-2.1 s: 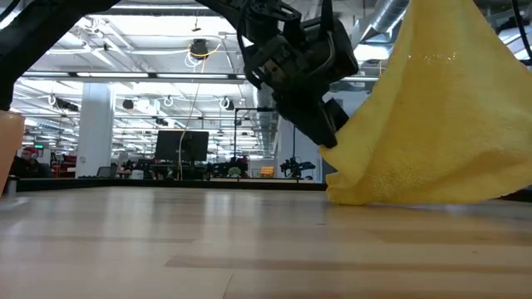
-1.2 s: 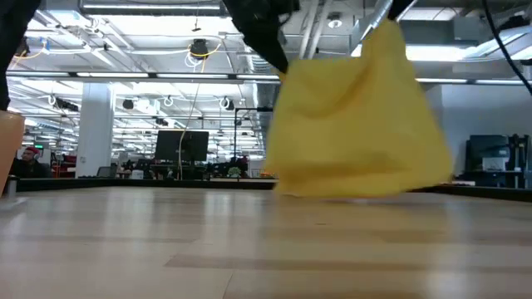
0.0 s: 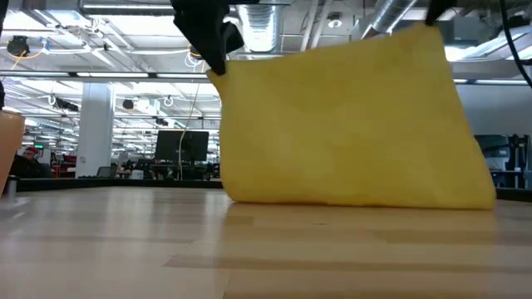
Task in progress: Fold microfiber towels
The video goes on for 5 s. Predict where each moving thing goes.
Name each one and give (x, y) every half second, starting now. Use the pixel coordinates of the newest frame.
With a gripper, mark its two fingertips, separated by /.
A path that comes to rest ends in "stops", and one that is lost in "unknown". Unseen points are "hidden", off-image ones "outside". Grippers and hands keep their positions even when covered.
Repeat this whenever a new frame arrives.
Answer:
yellow microfiber towel: (352, 135) (367, 156) (371, 174) (374, 187) (376, 195) (377, 201) (377, 202) (380, 200) (384, 197) (388, 195) (403, 194)
robot's left gripper: (223, 74)/(223, 74) (205, 87)/(205, 87) (239, 112)/(239, 112) (265, 138)/(265, 138) (278, 159)/(278, 159) (272, 161)/(273, 162) (246, 172)/(236, 177) (239, 189)/(230, 197) (235, 196)/(227, 204) (283, 153)/(283, 153) (349, 121)/(349, 121)
robot's right gripper: (426, 21)/(426, 21) (507, 46)/(506, 46) (506, 112)/(506, 112) (478, 154)/(478, 154) (466, 156)/(467, 156) (458, 159)/(459, 157) (474, 138)/(470, 140) (475, 133)/(470, 137) (476, 133)/(470, 137) (491, 116)/(481, 120) (505, 75)/(492, 81)

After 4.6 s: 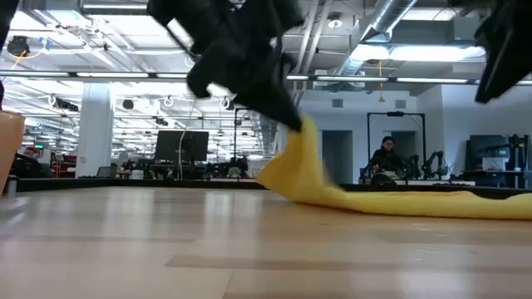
yellow microfiber towel: (389, 194) (406, 194) (423, 194) (443, 183) (437, 191) (379, 188) (339, 185) (360, 187) (380, 188) (395, 183) (408, 176)
robot's left gripper: (298, 135)/(298, 135) (364, 132)/(364, 132) (427, 139)/(427, 139) (453, 104)/(453, 104) (395, 140)/(395, 140) (283, 132)/(283, 132) (233, 123)/(233, 123) (289, 125)/(289, 125) (349, 116)/(349, 116) (386, 107)/(386, 107) (428, 90)/(428, 90)
robot's right gripper: (492, 100)/(480, 105) (509, 75)/(496, 81) outside/(521, 79) outside/(527, 78) (527, 87)/(516, 92) (482, 100)/(474, 104) (458, 172)/(449, 166) (450, 182)/(444, 175) (451, 202)/(445, 192) (529, 157)/(513, 156) outside

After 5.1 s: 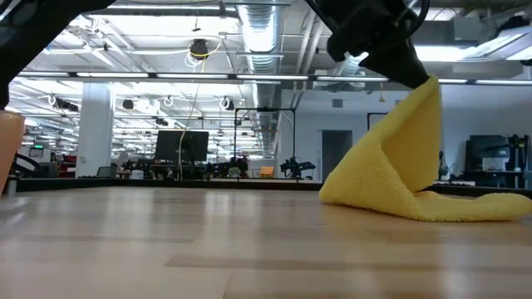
yellow microfiber towel: (411, 174) (412, 175) (422, 203) (422, 203) (422, 203) (422, 203) (422, 203) (422, 203) (422, 203) (427, 203) (446, 204)
robot's left gripper: (428, 90)/(428, 90) (432, 87)/(431, 89) (385, 117)/(382, 118) (302, 144)/(301, 139) (254, 133)/(250, 130) (248, 70)/(248, 66) (224, 75)/(224, 74) (266, 125)/(278, 115) (282, 156)/(296, 144) (316, 196)/(331, 184) (352, 210)/(368, 197)
robot's right gripper: outside outside outside outside outside outside outside outside outside/(529, 101) outside/(525, 97) outside/(522, 97)

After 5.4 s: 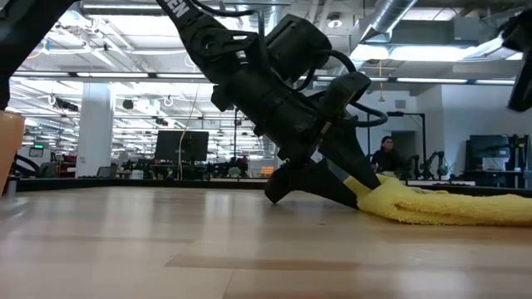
yellow microfiber towel: (454, 205) (456, 206) (458, 206) (460, 205) (455, 204) (392, 187) (222, 144) (49, 102) (0, 87) hidden hidden
robot's left gripper: (361, 205)/(378, 190) (365, 202)/(381, 186) (366, 199)/(382, 184) (369, 196)/(383, 183) (375, 191)/(375, 191) (350, 153)/(350, 153) (259, 42)/(259, 41) outside outside outside outside
robot's right gripper: outside/(514, 107) (468, 166)/(461, 162) (459, 218)/(448, 209) (440, 220)/(430, 212) (451, 203)/(438, 197) (491, 86)/(470, 98) (515, 58)/(486, 74) (511, 61)/(481, 74) (474, 72)/(455, 82) (467, 74)/(450, 84) (468, 74)/(450, 84)

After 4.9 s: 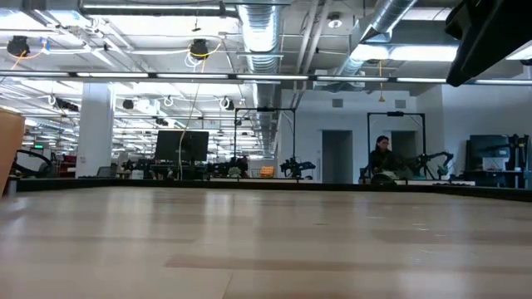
robot's left gripper: outside outside outside outside outside (107, 16)/(107, 16) (111, 50)/(111, 50) (112, 67)/(112, 67) stops
robot's right gripper: (467, 74)/(450, 84) (440, 71)/(433, 76) (425, 9)/(424, 11) outside/(457, 0) outside outside (477, 23)/(475, 24) (476, 34)/(472, 36) stops

